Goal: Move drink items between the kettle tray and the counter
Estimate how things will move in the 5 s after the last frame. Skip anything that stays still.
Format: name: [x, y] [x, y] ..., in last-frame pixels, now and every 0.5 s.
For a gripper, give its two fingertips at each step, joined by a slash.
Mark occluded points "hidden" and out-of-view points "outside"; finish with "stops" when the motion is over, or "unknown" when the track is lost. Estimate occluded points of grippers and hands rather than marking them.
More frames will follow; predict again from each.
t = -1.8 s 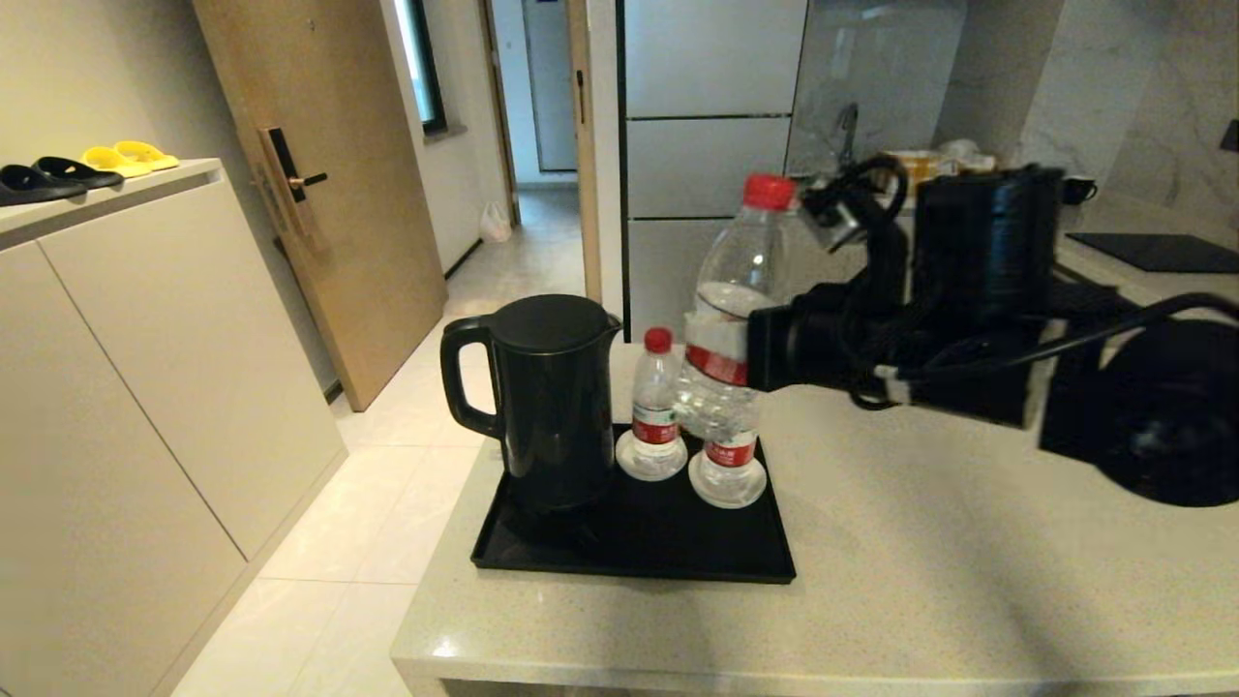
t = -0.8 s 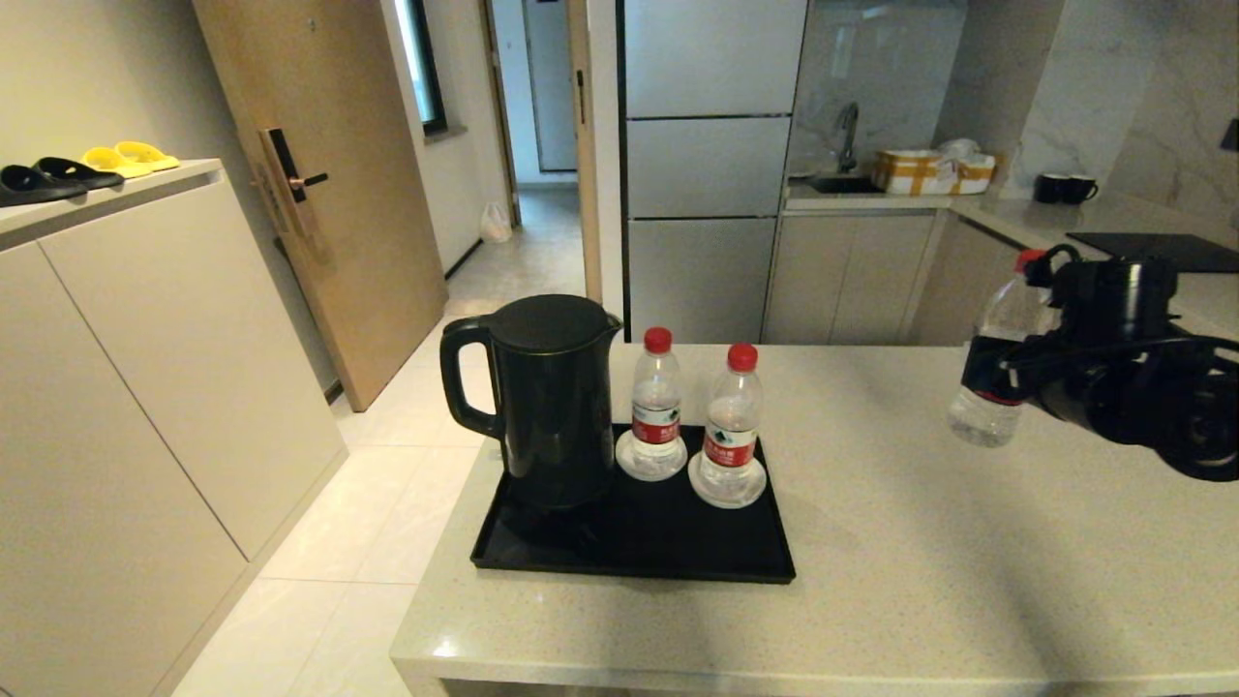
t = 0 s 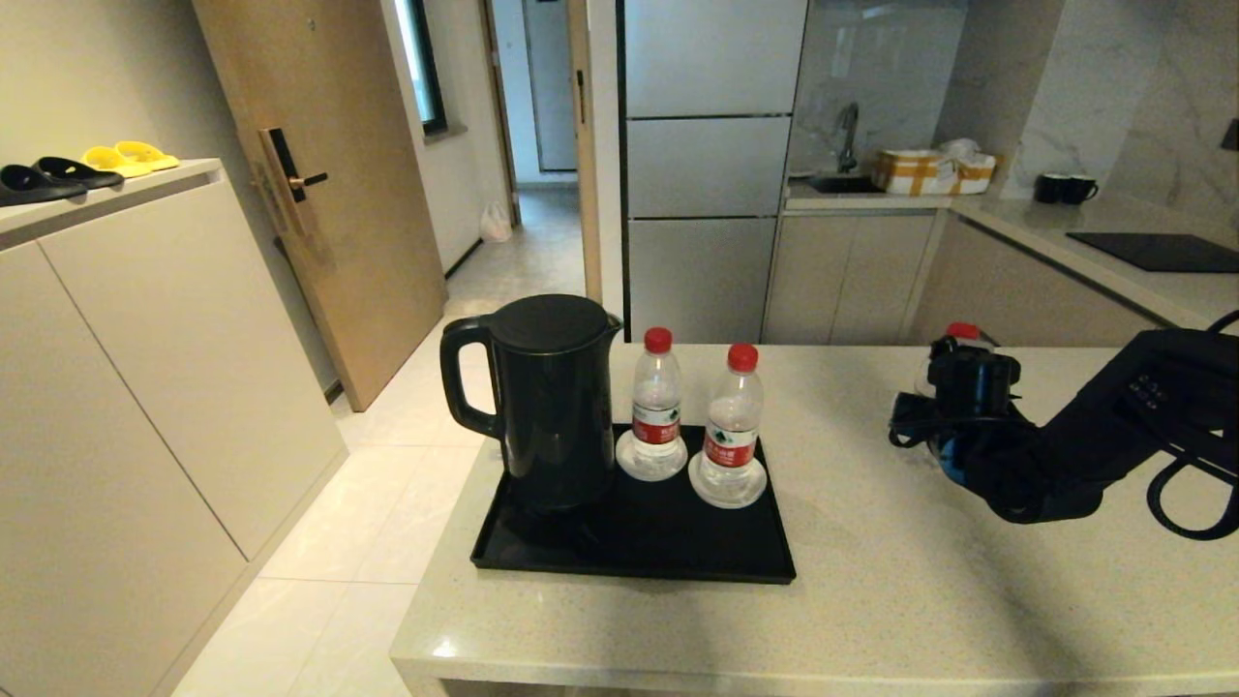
robot's right gripper: [897, 400]/[959, 411] [896, 385]/[974, 396] [924, 331]/[981, 340] [891, 387]/[893, 386] [808, 441]/[847, 434] [743, 445]/[810, 435] [706, 445]/[781, 434] [685, 430]/[760, 420] [685, 435]/[760, 426] [685, 438]/[761, 428] [698, 432]/[751, 425]

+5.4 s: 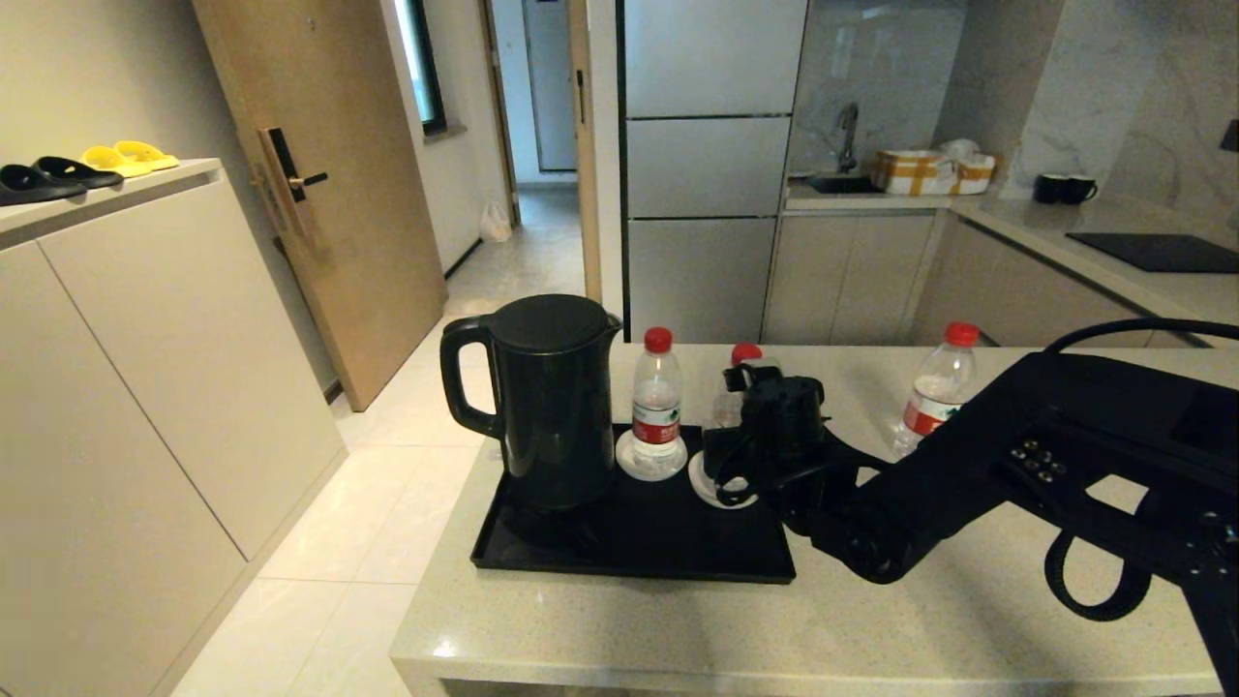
clear water bottle with red cap: [736, 424] [784, 435] [832, 446] [877, 457] [871, 457] stops
robot's right gripper: [707, 430]/[743, 425] [730, 411]/[770, 407] [810, 439]/[854, 442] [839, 457]/[880, 463] [822, 469]/[887, 475] [817, 460]/[896, 461] [827, 422]/[913, 420] [836, 408]/[894, 404] [849, 426]/[851, 425] [842, 432]/[844, 432] [821, 467]/[823, 467]

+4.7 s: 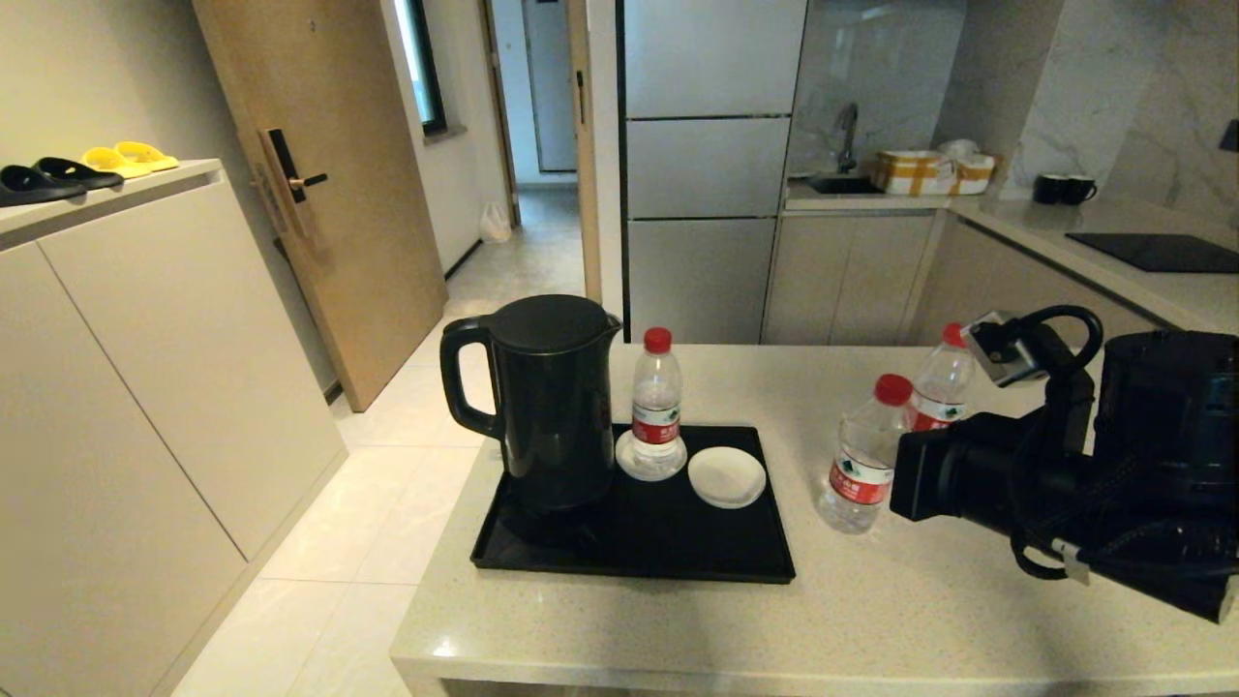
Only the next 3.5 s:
robot's right gripper: [837, 438]/[839, 437] [818, 490]/[820, 489] [1017, 485]/[1020, 484] outside outside outside outside outside

